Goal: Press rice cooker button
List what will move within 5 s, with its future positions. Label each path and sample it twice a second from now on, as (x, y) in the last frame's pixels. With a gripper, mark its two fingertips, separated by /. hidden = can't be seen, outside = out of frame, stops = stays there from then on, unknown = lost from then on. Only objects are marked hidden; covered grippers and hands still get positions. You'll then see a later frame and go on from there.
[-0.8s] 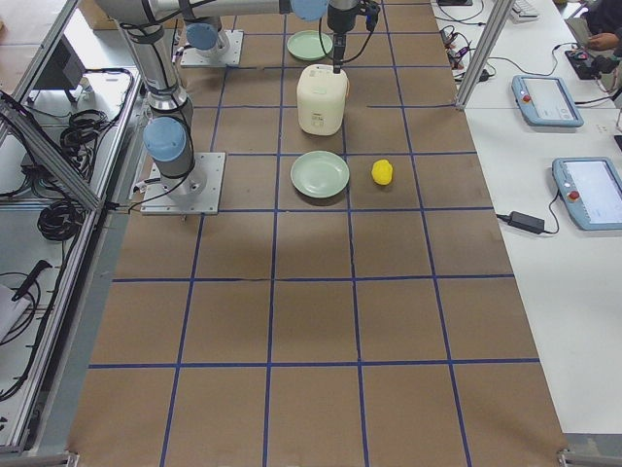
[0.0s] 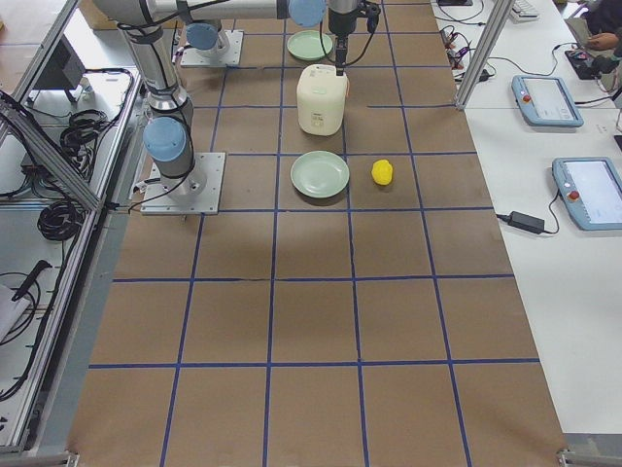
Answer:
robot gripper: (339, 76)/(341, 76) (339, 77)/(341, 77) (339, 77)/(341, 77) (339, 78)/(341, 78) (339, 78)/(342, 78) (339, 78)/(342, 78) (329, 78)/(332, 78) (322, 80)/(324, 80) (319, 85)/(321, 85) (317, 88)/(319, 88) (319, 90)/(321, 90)

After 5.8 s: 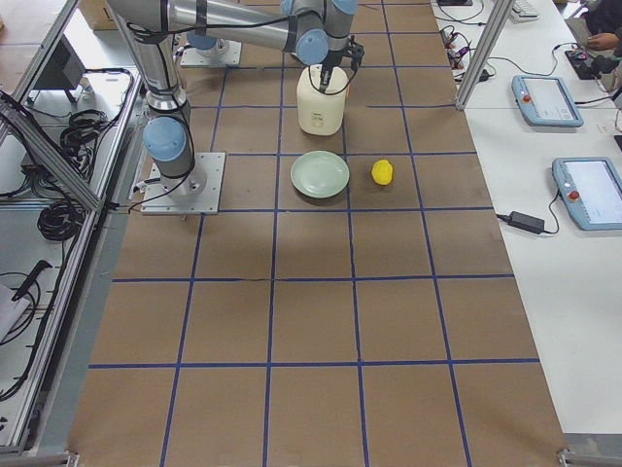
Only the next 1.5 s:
cream rice cooker lid: (323, 79) (323, 70) (324, 61) (324, 50)
robot gripper: (321, 92)/(323, 92) (326, 81)/(328, 81) (332, 69)/(334, 69) (340, 72)/(342, 72)

